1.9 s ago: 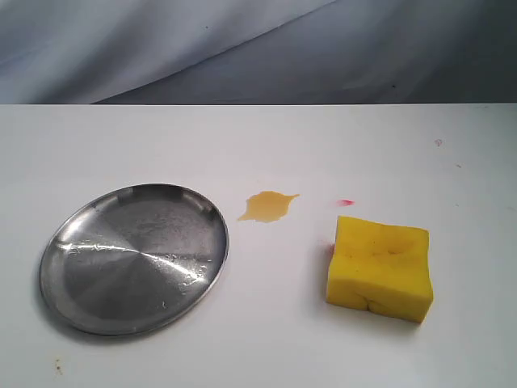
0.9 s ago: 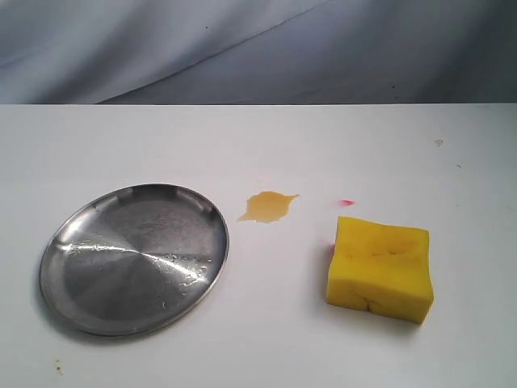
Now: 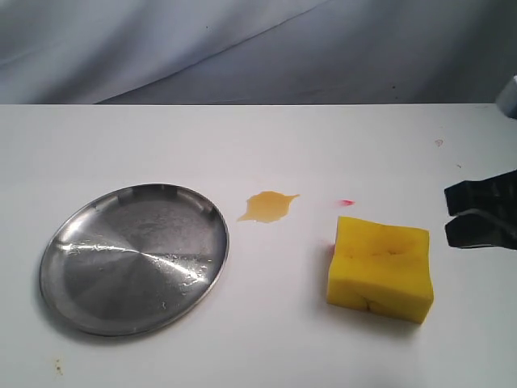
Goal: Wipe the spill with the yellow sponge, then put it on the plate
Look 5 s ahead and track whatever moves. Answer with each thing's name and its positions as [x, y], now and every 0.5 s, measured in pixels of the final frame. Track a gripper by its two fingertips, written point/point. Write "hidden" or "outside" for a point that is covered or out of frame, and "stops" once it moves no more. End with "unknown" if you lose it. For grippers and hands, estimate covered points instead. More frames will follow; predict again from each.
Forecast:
yellow sponge: [380, 269] [380, 269] [380, 268] [339, 194] [273, 168] [273, 186] [276, 183] [284, 185] [306, 192] [283, 181] [294, 183]
robot's right gripper: [455, 230]/[455, 230] [397, 252]/[453, 258] [391, 265]/[430, 272] [366, 201]/[372, 201] [275, 146]/[280, 147] [279, 180]/[284, 180] [292, 189]/[296, 188] [281, 186]/[285, 185] [324, 178]/[328, 176] [285, 178]/[289, 177] [299, 233]/[303, 231]

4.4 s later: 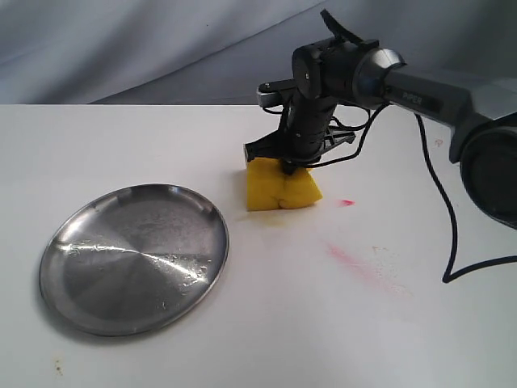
yellow sponge: [281, 180] [292, 183] [302, 185] [313, 188] [263, 196] [339, 220] [346, 219] [324, 228] [356, 245] [322, 203] [279, 200]
robot's right gripper: [286, 172]/[290, 172] [290, 221]/[293, 219] [363, 228]/[368, 226] [316, 180]/[320, 180] [270, 190]/[274, 188] [361, 242]/[365, 240] [359, 200]/[363, 199] [284, 215]/[288, 213] [407, 251]/[411, 249] [330, 201]/[333, 201] [285, 198]/[289, 198]

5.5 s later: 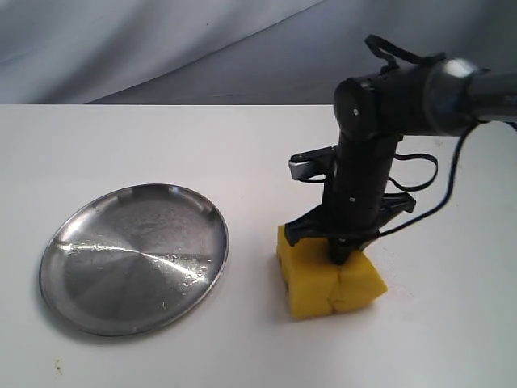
yellow sponge: [329, 271] [283, 230] [207, 218] [148, 210] [157, 217] [165, 223] stops
robot's right gripper: [334, 260]/[338, 259] [299, 224]/[304, 224] [163, 170]/[168, 169] [158, 199]/[170, 197] [140, 211]/[196, 205] [202, 163]/[203, 163] [335, 151]/[335, 151] outside outside outside outside

